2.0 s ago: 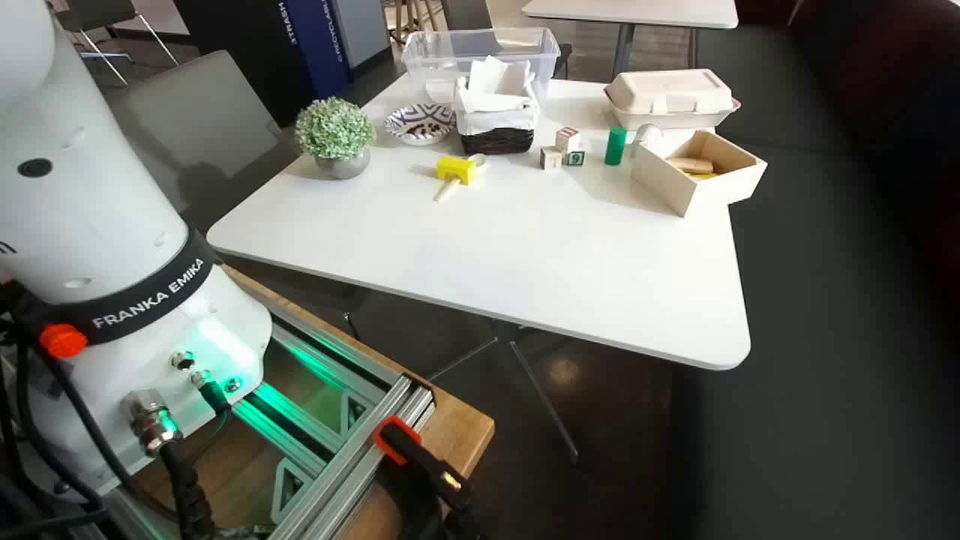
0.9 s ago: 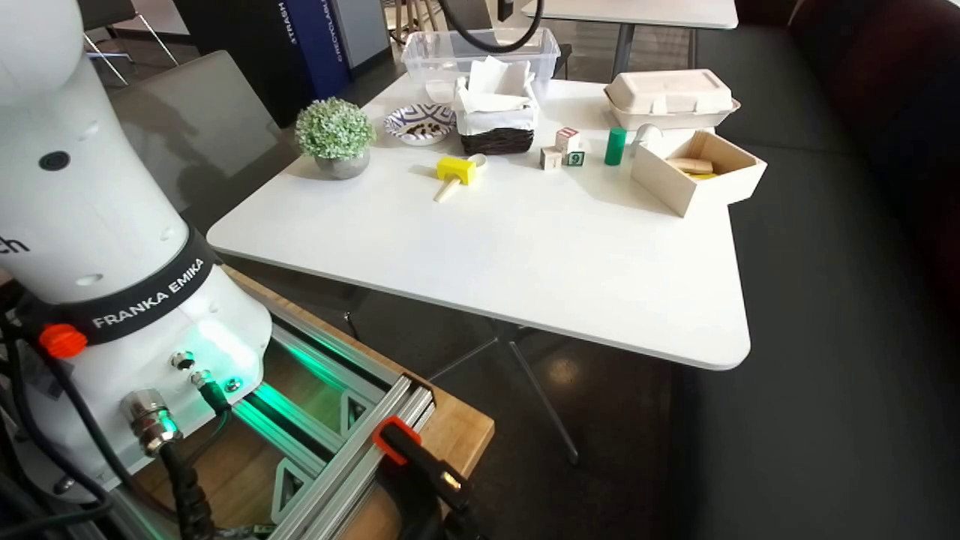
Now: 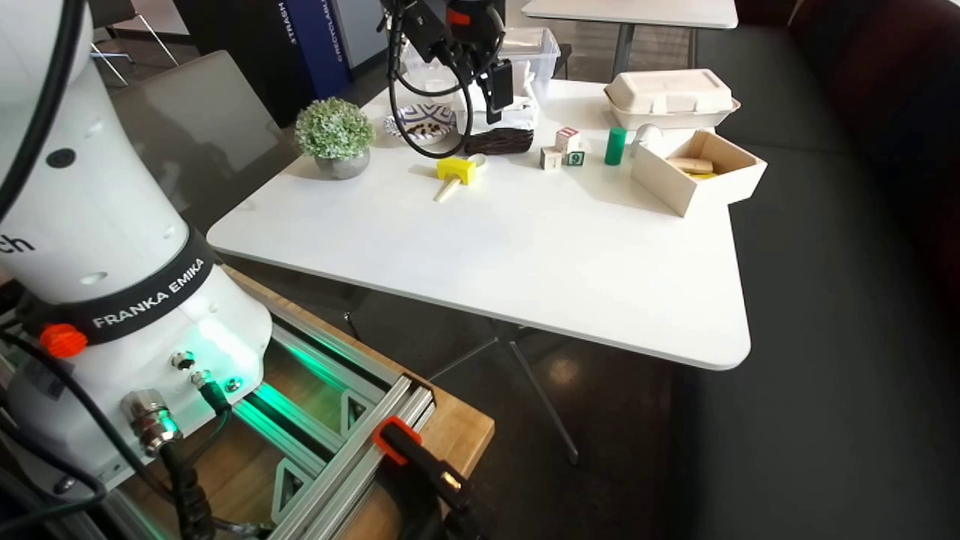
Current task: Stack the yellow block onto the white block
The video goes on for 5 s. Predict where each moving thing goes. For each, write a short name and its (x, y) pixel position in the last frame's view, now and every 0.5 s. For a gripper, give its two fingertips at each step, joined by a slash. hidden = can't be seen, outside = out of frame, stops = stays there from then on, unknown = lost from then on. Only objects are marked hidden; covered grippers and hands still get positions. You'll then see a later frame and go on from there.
yellow arch block: (456, 171) (456, 171) (456, 171) (456, 171) (456, 171) (455, 171) (454, 171) (450, 170) (449, 159) (462, 143) (527, 102)
gripper: (492, 121)/(465, 87) (484, 123)/(467, 85) (477, 160)/(468, 123) (477, 175)/(472, 145) (477, 171)/(475, 150) (468, 190)/(469, 163) (460, 187)/(461, 163) (459, 179)/(460, 166) (459, 169)/(460, 155) (460, 163)/(462, 148) (537, 109)/(542, 93)

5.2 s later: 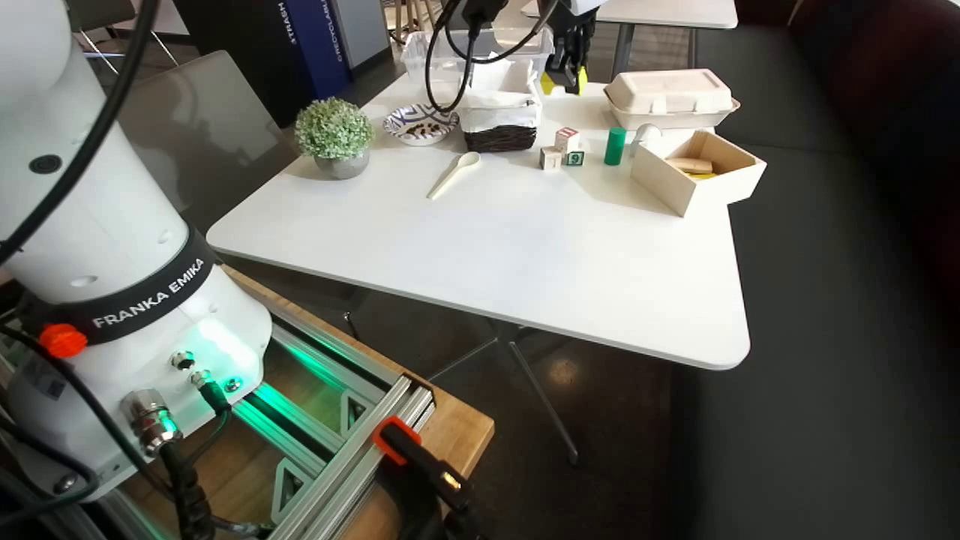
yellow arch block: (564, 81) (574, 108) (582, 110) (600, 84) (583, 81) (578, 82) (576, 82) (576, 85) (579, 90) (583, 95) (583, 102)
gripper: (570, 92)/(576, 75) (590, 116)/(593, 100) (591, 117)/(592, 102) (612, 85)/(611, 69) (592, 81)/(590, 66) (583, 80)/(580, 66) (583, 80)/(580, 66) (583, 80)/(580, 66) (589, 72)/(585, 58) (591, 87)/(586, 75) (588, 106)/(582, 96)

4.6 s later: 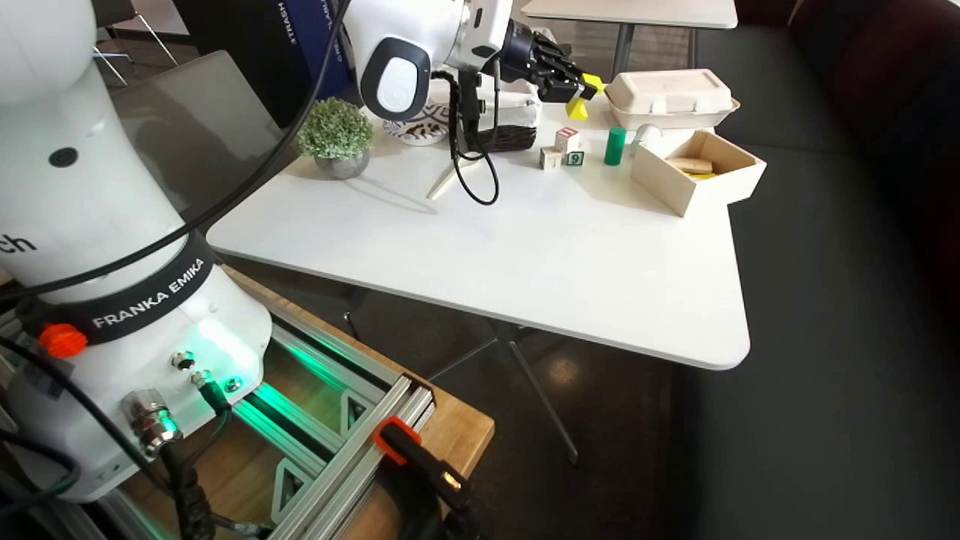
yellow arch block: (583, 96) (583, 103) (583, 109) (579, 106) (575, 106) (573, 107) (572, 105) (572, 109) stops
gripper: (591, 92)/(586, 79) (588, 107)/(582, 97) (591, 103)/(584, 94) (585, 98)/(578, 89) (581, 101)/(574, 92) (578, 98)/(570, 90) (577, 98)/(569, 90) (579, 103)/(571, 96) (580, 110)/(561, 93) (564, 106)/(544, 83) (550, 53)/(531, 23)

